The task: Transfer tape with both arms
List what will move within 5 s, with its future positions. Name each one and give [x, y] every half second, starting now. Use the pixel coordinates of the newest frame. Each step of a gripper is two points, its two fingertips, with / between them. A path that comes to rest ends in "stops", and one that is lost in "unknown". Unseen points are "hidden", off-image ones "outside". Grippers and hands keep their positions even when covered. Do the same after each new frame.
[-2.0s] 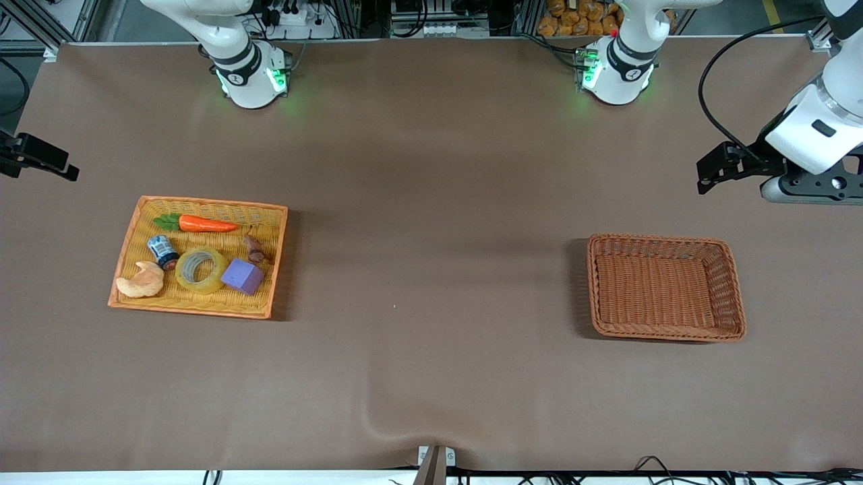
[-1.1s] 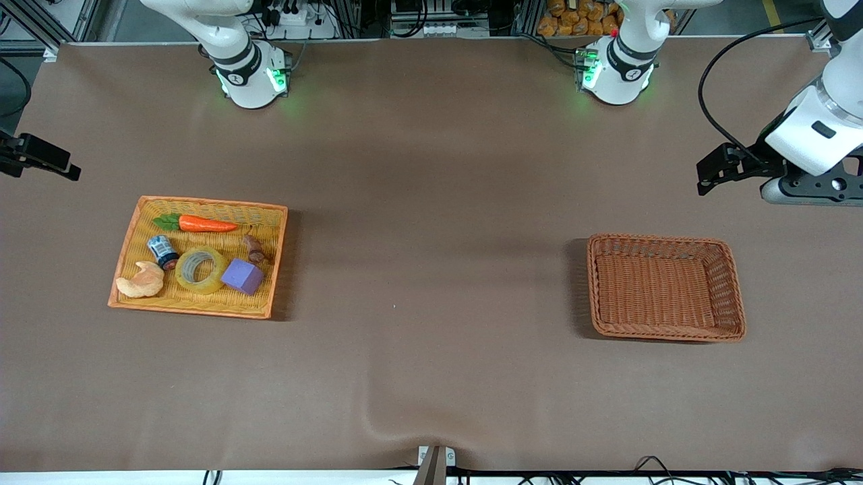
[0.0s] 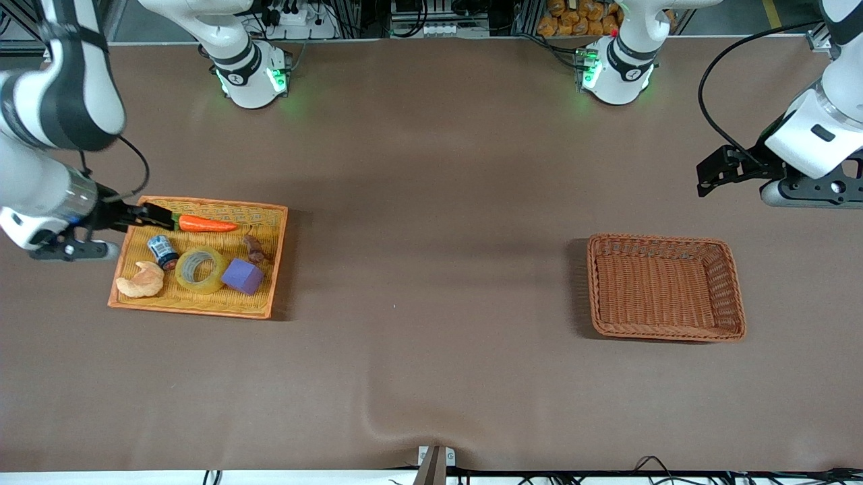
yellow tape roll: [201, 271] [201, 271] [201, 271] [201, 271] [200, 270] [190, 268] [206, 267] [347, 257] [422, 254] stops
robot's left gripper: [701, 193]/[758, 195] [701, 195]/[757, 197] [699, 197]/[756, 199] [697, 200]/[753, 202] [702, 207]/[756, 207] [702, 236]/[747, 232] [668, 247]/[709, 244] [639, 259]/[679, 256] [638, 259]/[678, 256] [637, 261]/[677, 257] [634, 265]/[674, 261]
robot's right gripper: [129, 229]/[172, 227] [159, 258]/[197, 246] [181, 263]/[214, 246] [194, 265]/[225, 249] [208, 260]/[219, 254] [187, 253]/[195, 248] [205, 252]/[215, 246] [370, 244]/[380, 241] [445, 244]/[454, 242] [438, 248]/[453, 244] [395, 264]/[434, 260]

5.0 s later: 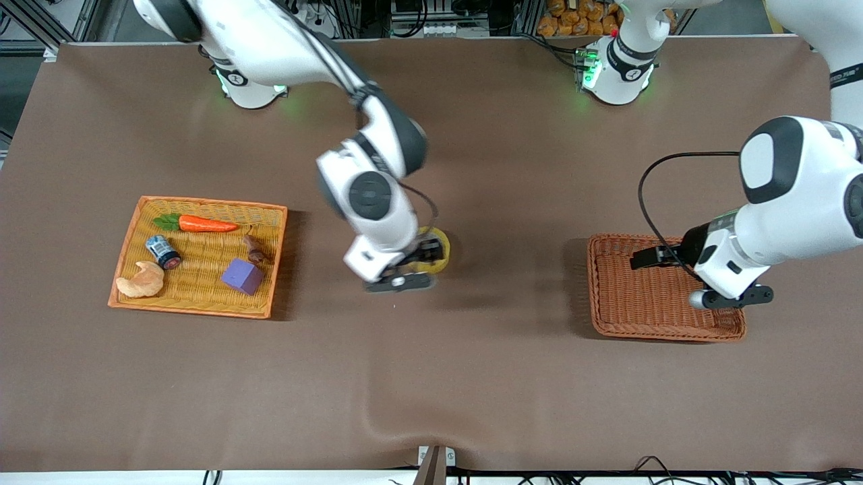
yellow tape roll: [427, 251] [427, 251] [427, 251] [427, 251] [427, 251] [427, 251] [428, 251] [437, 260] [446, 268] [488, 274] [573, 276]
robot's left gripper: [633, 265]/[673, 261] [546, 265]/[586, 259] [470, 257]/[509, 248] [426, 263]/[460, 254] [430, 259]/[465, 253] [431, 254]/[466, 252] [434, 253]/[460, 250] [442, 252]/[450, 251] [452, 261]/[460, 259] [494, 268]/[502, 264] [597, 273]/[607, 270]
robot's right gripper: [392, 264]/[431, 260] [266, 270]/[311, 271] [145, 248]/[192, 249] [88, 219]/[138, 220] [46, 197]/[98, 193] [9, 188]/[63, 184] [0, 181]/[58, 177] [12, 181]/[68, 178] stops

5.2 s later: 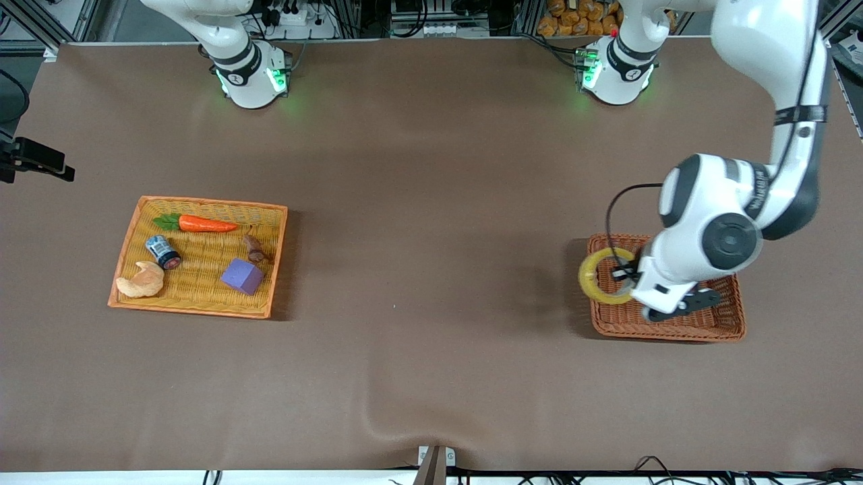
yellow tape roll: [608, 276] [665, 276] [670, 277] [673, 284] [679, 291] stops
robot's left gripper: [626, 272]/[635, 269] [687, 270]/[696, 268] [678, 271]/[686, 269] [682, 283]/[688, 279] [686, 288]/[701, 277] [690, 301]/[719, 281] [699, 284]/[735, 266] [698, 240]/[745, 232] [706, 191]/[762, 190] [728, 165]/[786, 164] [723, 163]/[781, 163]
robot's right gripper: [16, 177]/[71, 176] [16, 177]/[71, 176] [16, 177]/[72, 176] [16, 178]/[72, 176] [16, 178]/[72, 176] [17, 178]/[72, 176] [17, 178]/[72, 176] [22, 184]/[78, 181] [20, 191]/[77, 188] [22, 204]/[78, 202] [18, 212]/[74, 210]

